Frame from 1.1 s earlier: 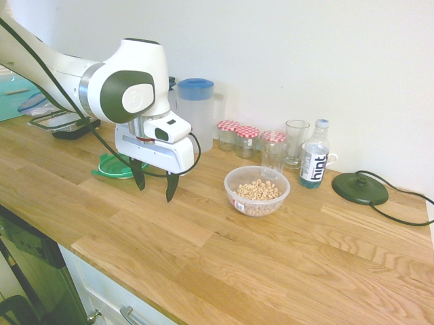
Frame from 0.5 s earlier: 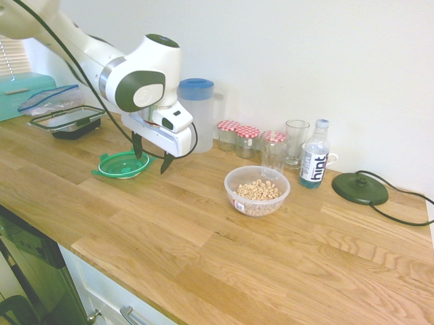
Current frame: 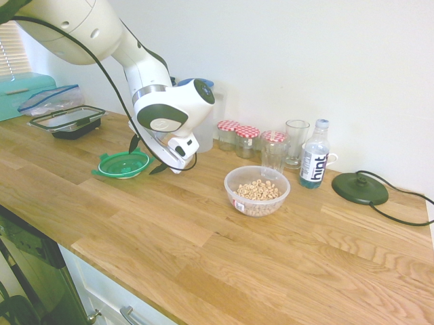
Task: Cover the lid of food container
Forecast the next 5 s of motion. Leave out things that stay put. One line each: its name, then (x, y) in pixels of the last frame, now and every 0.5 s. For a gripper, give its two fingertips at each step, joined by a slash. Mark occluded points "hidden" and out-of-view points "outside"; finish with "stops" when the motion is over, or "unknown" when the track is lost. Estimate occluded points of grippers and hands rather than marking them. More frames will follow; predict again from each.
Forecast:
green lid with white handle: (123, 165) (123, 165) (122, 164) (121, 164) (120, 163) (133, 155) (148, 146) (164, 137) (204, 137) (247, 136) (289, 136)
gripper: (151, 172)/(134, 153) (142, 173)/(127, 153) (141, 174)/(126, 153) (140, 175)/(131, 160) (138, 174)/(133, 166) (136, 171)/(135, 169) (148, 155)/(147, 154) (186, 124)/(185, 124) (229, 86)/(228, 87) (265, 94)/(264, 96) (279, 103)/(278, 105)

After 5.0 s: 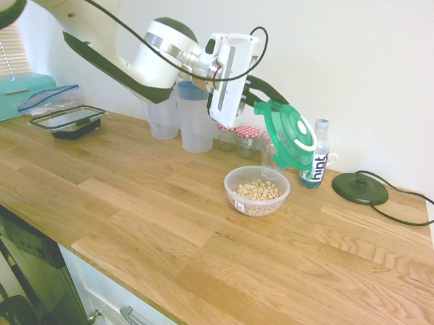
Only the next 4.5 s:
green lid with white handle: (289, 136) (281, 150) (273, 163) (267, 163) (261, 164) (255, 164) (248, 164) (242, 170) (239, 177) (239, 177)
clear plastic bowl of cereal: (257, 191) (257, 191) (257, 191) (253, 190) (250, 189) (247, 189) (243, 188) stops
gripper: (279, 103)/(278, 105) (274, 124)/(274, 126) (262, 134)/(262, 136) (260, 138)/(260, 140) (251, 134)/(251, 136) (245, 135)/(245, 137) (236, 135)/(236, 138) (226, 136)/(221, 148) (214, 127)/(200, 144) (195, 124)/(173, 130)

